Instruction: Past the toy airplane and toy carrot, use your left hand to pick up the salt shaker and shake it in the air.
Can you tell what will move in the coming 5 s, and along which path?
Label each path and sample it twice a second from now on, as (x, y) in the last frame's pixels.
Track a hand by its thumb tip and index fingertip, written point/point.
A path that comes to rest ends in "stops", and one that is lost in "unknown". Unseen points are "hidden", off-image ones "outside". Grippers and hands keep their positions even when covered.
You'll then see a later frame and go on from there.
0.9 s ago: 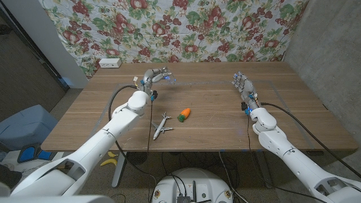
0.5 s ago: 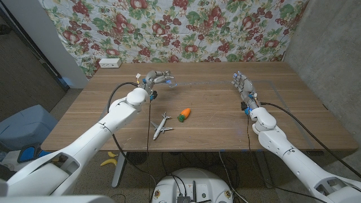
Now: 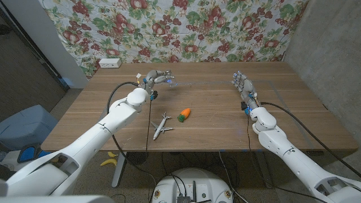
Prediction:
clear glass salt shaker: (172, 82) (170, 75) (168, 75) (167, 75) (167, 77) (166, 80) (166, 83) (165, 85) (165, 87) (165, 89) (165, 91)
left robot hand: (174, 77)/(171, 73) (170, 70)/(165, 67) (169, 70)/(164, 67) (167, 70)/(163, 67) (168, 72)/(163, 69) (168, 75)/(164, 71) (168, 78)/(165, 73) (169, 80)/(165, 76) (168, 82)/(166, 78) (167, 84)/(166, 80) (166, 86)/(166, 81)

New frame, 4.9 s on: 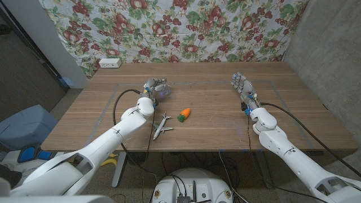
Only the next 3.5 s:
left robot hand: (166, 86)/(166, 81) (166, 86)/(166, 82) (166, 87)/(166, 82) (167, 87)/(166, 82) (168, 84)/(164, 81) (169, 82)/(161, 78) (168, 78)/(159, 72) (168, 73)/(158, 68)

